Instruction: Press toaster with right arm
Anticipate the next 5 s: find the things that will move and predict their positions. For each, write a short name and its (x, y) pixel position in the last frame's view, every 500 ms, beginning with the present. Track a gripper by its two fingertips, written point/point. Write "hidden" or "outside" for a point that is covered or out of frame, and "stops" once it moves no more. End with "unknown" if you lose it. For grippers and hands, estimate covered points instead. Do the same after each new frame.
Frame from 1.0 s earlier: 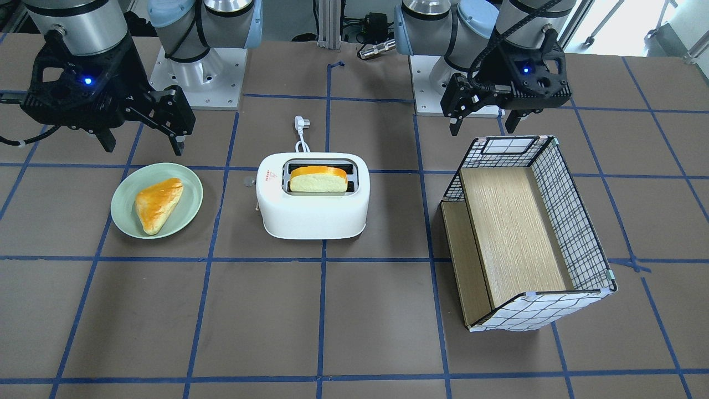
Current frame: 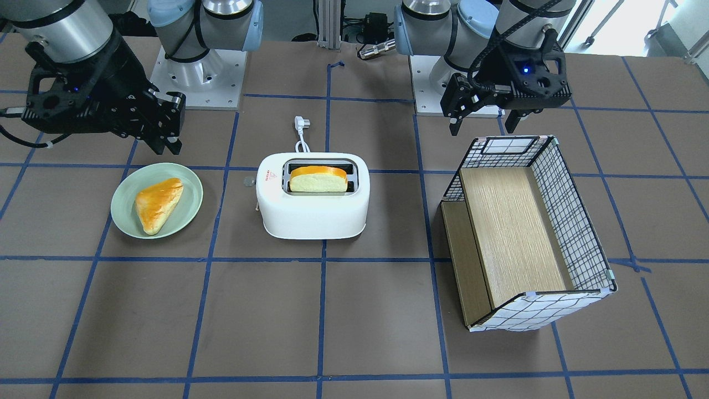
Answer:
robot's right gripper: (183, 151)/(160, 151) (211, 151)/(211, 151) (232, 170)/(232, 170) (244, 180)/(244, 180) (247, 182)/(247, 182) (248, 189)/(248, 189) (251, 194)/(251, 194) (252, 197)/(252, 197) (251, 198)/(251, 198) (232, 189)/(232, 189) (175, 164)/(175, 164)

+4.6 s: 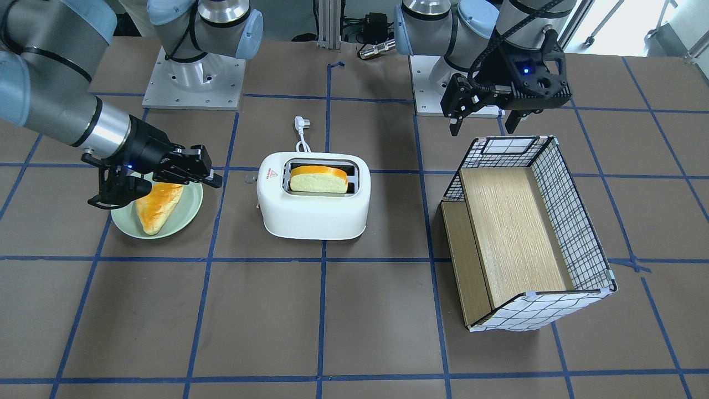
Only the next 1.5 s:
robot's right gripper: (221, 185)/(221, 185) (164, 157)/(164, 157) (167, 147)/(164, 147) (192, 168)/(147, 164)

